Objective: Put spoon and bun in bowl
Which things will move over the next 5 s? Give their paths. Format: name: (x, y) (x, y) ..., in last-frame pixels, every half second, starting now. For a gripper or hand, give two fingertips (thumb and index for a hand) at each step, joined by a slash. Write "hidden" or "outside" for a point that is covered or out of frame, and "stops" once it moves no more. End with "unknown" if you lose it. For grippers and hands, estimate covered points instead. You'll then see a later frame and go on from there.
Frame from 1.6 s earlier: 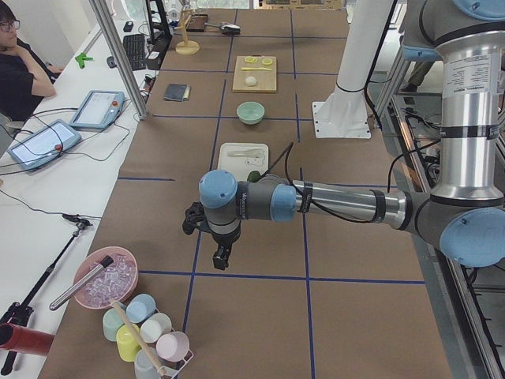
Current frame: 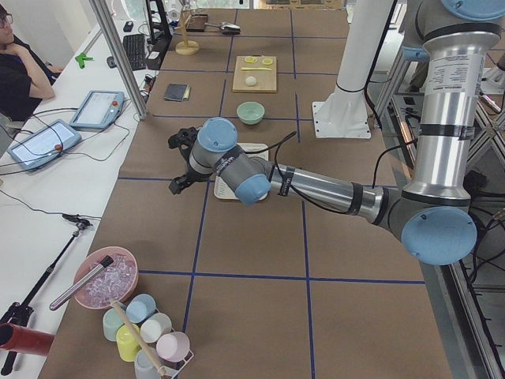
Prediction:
white spoon: (245, 154) (245, 154) (245, 154) (245, 154) (245, 154) (245, 154) (245, 154) (244, 143) (242, 129) (241, 114) (243, 115)
left gripper: (172, 193)/(174, 188) (193, 180)/(196, 176) (215, 167)/(218, 164) (233, 157)/(236, 154) (237, 158)/(240, 154) (240, 158)/(242, 154) (240, 156)/(242, 153) (240, 145)/(242, 142) (239, 131)/(241, 128) (238, 117)/(240, 114) (243, 117)/(245, 115)

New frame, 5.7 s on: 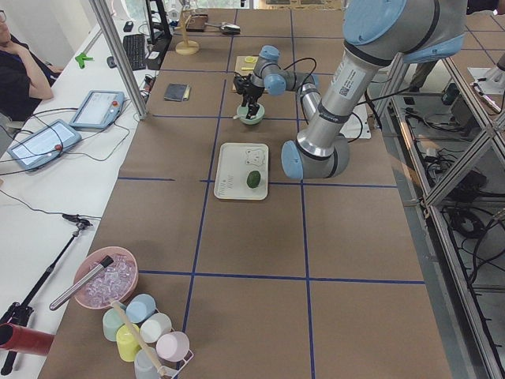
round white bun: hidden hidden (251, 81) (251, 81) (251, 81) (251, 81) (251, 81) (247, 82) (245, 91) (247, 100) (249, 108)
left gripper: (249, 118)/(252, 116) (220, 142)/(223, 139) (192, 165)/(194, 162) (192, 202)/(195, 199) (192, 239)/(195, 236) (192, 269)/(196, 266) stops
right gripper: outside outside (244, 29)/(245, 27) (246, 47)/(248, 45) (248, 66)/(250, 63) (250, 81)/(252, 78) (250, 82)/(251, 79) (246, 83)/(248, 80) (243, 91)/(246, 88) (239, 89)/(241, 86) (235, 84)/(237, 81)
seated person's hand: (16, 43)/(24, 49) (16, 43)/(24, 49) (16, 43)/(24, 49) (16, 44)/(24, 49) (16, 44)/(24, 50) (16, 44)/(24, 50) (16, 44)/(24, 50) (16, 44)/(24, 50) (16, 44)/(24, 50) (15, 43)/(23, 44) (14, 41)/(21, 37)

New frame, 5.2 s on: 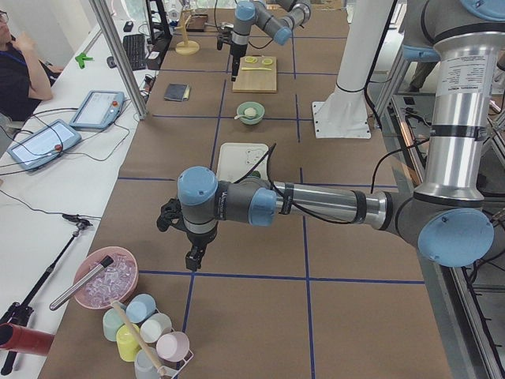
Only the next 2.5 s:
left gripper: (191, 271)/(195, 268) (197, 273)/(200, 269) (202, 274)/(206, 270) (207, 276)/(211, 272) stops
seated person's hand: (13, 40)/(21, 33) (15, 38)/(22, 29) (17, 36)/(23, 24) (19, 34)/(24, 21) (20, 34)/(25, 21) (23, 36)/(30, 22)

